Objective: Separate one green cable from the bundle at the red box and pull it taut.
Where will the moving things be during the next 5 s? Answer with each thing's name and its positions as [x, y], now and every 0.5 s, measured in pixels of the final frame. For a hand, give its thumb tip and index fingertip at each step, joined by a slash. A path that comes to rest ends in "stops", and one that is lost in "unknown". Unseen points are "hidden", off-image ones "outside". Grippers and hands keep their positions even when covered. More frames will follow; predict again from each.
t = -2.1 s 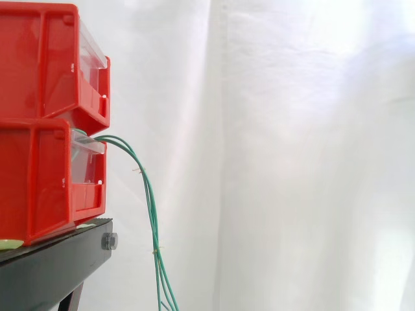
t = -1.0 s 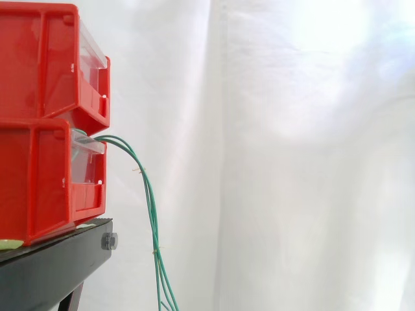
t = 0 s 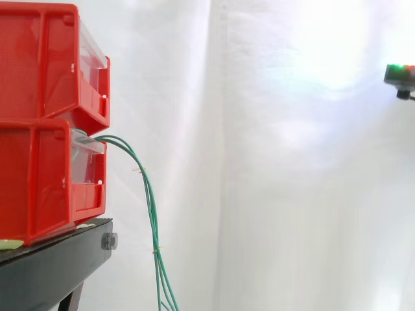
five-fingered robot hand: [414, 0]/[401, 53] [395, 10]/[347, 106] [377, 12]/[307, 117] [361, 13]/[271, 117] [344, 13]/[235, 118] [313, 49]/[219, 151] [291, 79]/[203, 175] [282, 97]/[188, 186] [275, 107]/[178, 187] [267, 117]/[167, 189] [257, 132]/[154, 203]

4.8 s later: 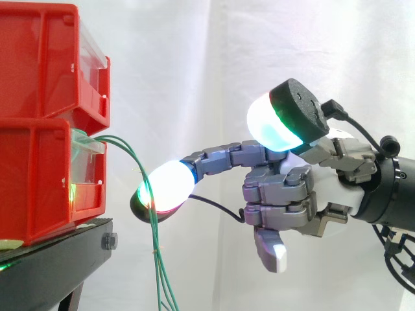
green cable bundle: [152, 214] [152, 214] [152, 214] [153, 214] [158, 211] [166, 208] [168, 208] [158, 211] [160, 210] [162, 209] [168, 208]
five-fingered robot hand: [263, 122]/[160, 193] [248, 148]/[145, 218] [231, 134]/[133, 209] [224, 128]/[120, 215] [225, 125]/[117, 234] [231, 131]/[122, 249] [222, 121]/[119, 217] [219, 155]/[126, 240] [226, 155]/[131, 244] [232, 154]/[136, 248] [233, 157]/[145, 249]

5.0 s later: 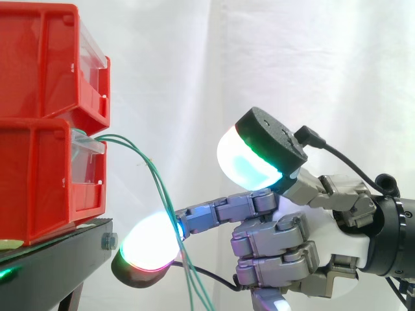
green cable bundle: [168, 208] [179, 204] [182, 207] [189, 209] [175, 210] [155, 211] [154, 211] [159, 210] stops
five-fingered robot hand: [233, 157]/[145, 249] [229, 174]/[162, 248] [227, 170]/[165, 245] [227, 180]/[174, 244] [225, 182]/[179, 240] [219, 167]/[157, 236] [203, 129]/[136, 193] [197, 137]/[124, 214] [200, 162]/[111, 253] [204, 188]/[118, 278] [200, 188]/[135, 276]

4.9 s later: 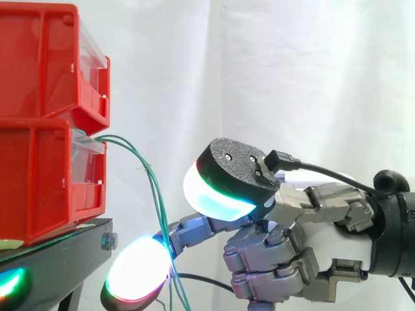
green cable bundle: [160, 210] [165, 209] [170, 209] [173, 209] [177, 208] [184, 209] [189, 210] [194, 208] [198, 207] [201, 207] [190, 203]
five-fingered robot hand: [200, 190]/[133, 277] [201, 183]/[142, 271] [201, 175]/[152, 265] [201, 163]/[154, 261] [201, 154]/[160, 253] [205, 162]/[173, 250] [210, 173]/[186, 251] [212, 165]/[190, 236] [214, 169]/[195, 231] [217, 179]/[201, 232] [220, 187]/[186, 248]

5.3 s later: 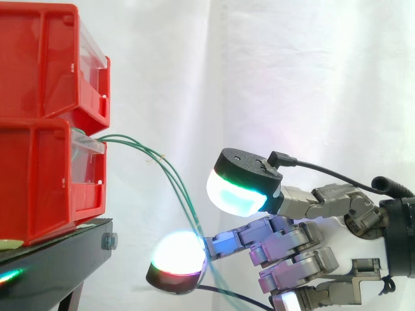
green cable bundle: [184, 201] [175, 204] [167, 206] [161, 208] [168, 202] [175, 197] [178, 198] [180, 201] stops
five-fingered robot hand: [222, 191]/[176, 257] [213, 168]/[163, 239] [203, 146]/[149, 220] [194, 134]/[136, 215] [184, 115]/[127, 204] [179, 91]/[127, 191] [184, 106]/[142, 208] [194, 140]/[165, 236] [201, 168]/[184, 259] [199, 176]/[185, 257] [180, 128]/[166, 207]

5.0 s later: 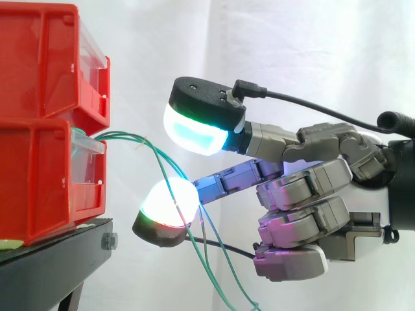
green cable bundle: [184, 200] [191, 202] [194, 203] [198, 197] [206, 187] [215, 178] [210, 186] [196, 198] [178, 196] [186, 200] [195, 200]
five-fingered robot hand: [180, 128]/[166, 207] [179, 111]/[162, 195] [173, 104]/[157, 191] [167, 88]/[152, 177] [163, 59]/[147, 150] [159, 30]/[141, 123] [164, 40]/[144, 136] [184, 89]/[159, 181] [216, 154]/[185, 235] [232, 159]/[200, 237] [244, 157]/[211, 231]

